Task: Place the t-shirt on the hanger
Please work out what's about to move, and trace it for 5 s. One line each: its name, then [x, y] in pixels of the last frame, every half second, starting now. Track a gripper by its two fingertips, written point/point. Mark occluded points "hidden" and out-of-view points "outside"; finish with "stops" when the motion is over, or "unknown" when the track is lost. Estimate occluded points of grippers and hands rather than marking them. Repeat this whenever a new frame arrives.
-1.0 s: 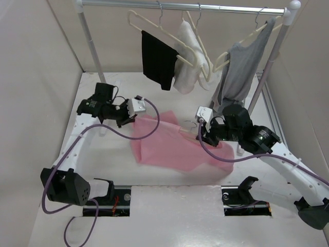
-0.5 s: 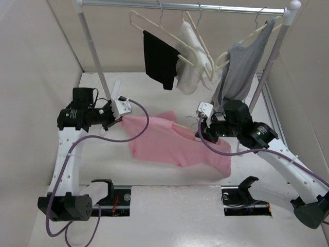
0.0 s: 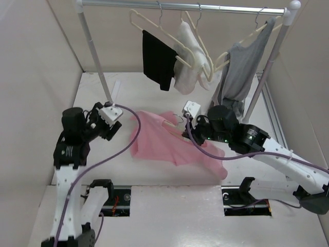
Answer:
pink t-shirt: [172, 143] [152, 126] [134, 113] [135, 104] [135, 97] [134, 95] [131, 101] [132, 101] [130, 116] [131, 118] [132, 115]
cream plastic hanger: [175, 131] [146, 104] [131, 86] [128, 78] [126, 72] [123, 72] [120, 80] [125, 81] [129, 94] [130, 95] [127, 94]
robot's left gripper: [109, 113]/[119, 123] [112, 124]/[124, 135] [114, 116]/[130, 133] [116, 107]/[131, 124] [112, 101]/[129, 115] [120, 110]/[123, 112] [110, 105]/[126, 115] [119, 113]/[121, 114] [119, 111]/[121, 112] [120, 111]/[122, 111] [118, 109]/[120, 109]
robot's right gripper: [182, 133]/[182, 132] [145, 101]/[146, 101] [133, 94]/[133, 94] [126, 85]/[127, 85] [122, 84]/[123, 84] [120, 85]/[120, 85] [114, 94]/[115, 94] [119, 96]/[120, 96] [113, 100]/[122, 98] [113, 102]/[127, 96] [122, 101]/[137, 94]

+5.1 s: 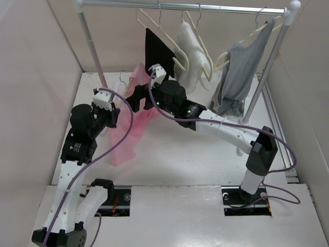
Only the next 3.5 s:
pink t-shirt: [132, 114] [122, 85] [121, 75] stops
cream plastic hanger: [126, 93] [111, 53] [111, 29] [115, 27] stops
robot's left gripper: [118, 108]/[120, 109] [102, 77]/[104, 77] [101, 48]/[103, 49] [105, 47]/[107, 48] [88, 52]/[116, 59] [39, 104]/[72, 97] [62, 141]/[86, 135] [61, 142]/[85, 135]
robot's right gripper: [125, 100]/[140, 93] [140, 118]/[153, 107] [146, 121]/[160, 110] [146, 121]/[160, 109] [156, 126]/[171, 114] [191, 145]/[208, 141] [214, 148]/[231, 148] [216, 150]/[233, 151]

